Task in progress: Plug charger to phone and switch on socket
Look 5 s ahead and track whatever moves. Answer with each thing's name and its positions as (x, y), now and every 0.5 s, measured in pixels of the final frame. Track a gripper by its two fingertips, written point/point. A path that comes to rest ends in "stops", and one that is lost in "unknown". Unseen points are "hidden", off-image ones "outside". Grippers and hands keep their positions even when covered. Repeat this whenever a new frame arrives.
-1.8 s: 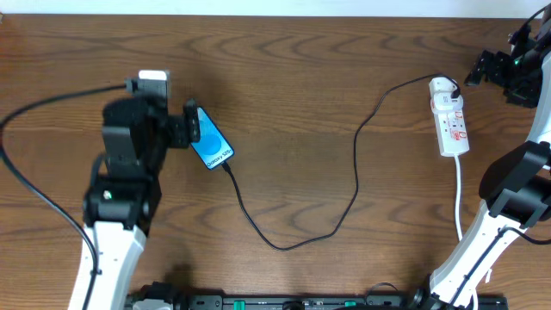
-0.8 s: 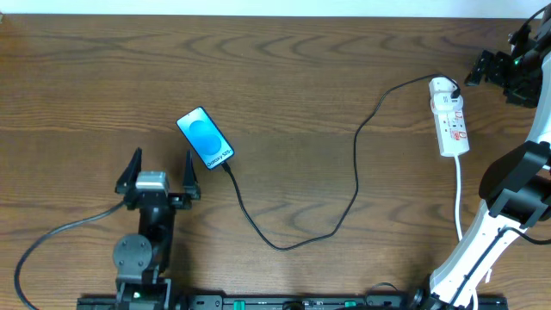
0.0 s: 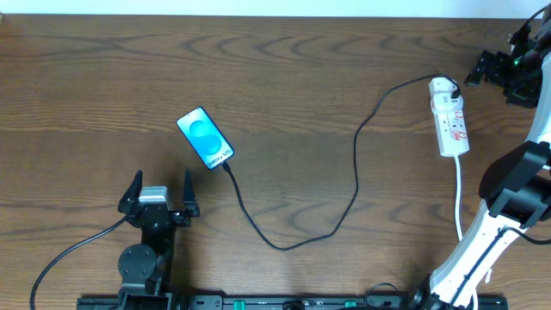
robot's right gripper: (468, 82)/(507, 99) (468, 82)/(507, 99) (468, 82)/(507, 99) (468, 82)/(507, 99) (468, 82)/(507, 99) (468, 82)/(507, 99) (468, 82)/(507, 99) (469, 81)/(507, 98) (446, 74)/(479, 93) (448, 82)/(481, 103) (424, 96)/(461, 110)

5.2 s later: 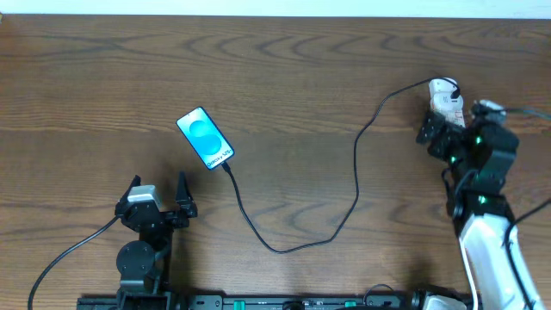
robot's right gripper: (430, 112)/(468, 127) (429, 140)/(469, 154) (415, 161)/(459, 170) (407, 177)/(453, 181) (400, 177)/(449, 175) (399, 178)/(448, 174) (404, 176)/(453, 176) stops

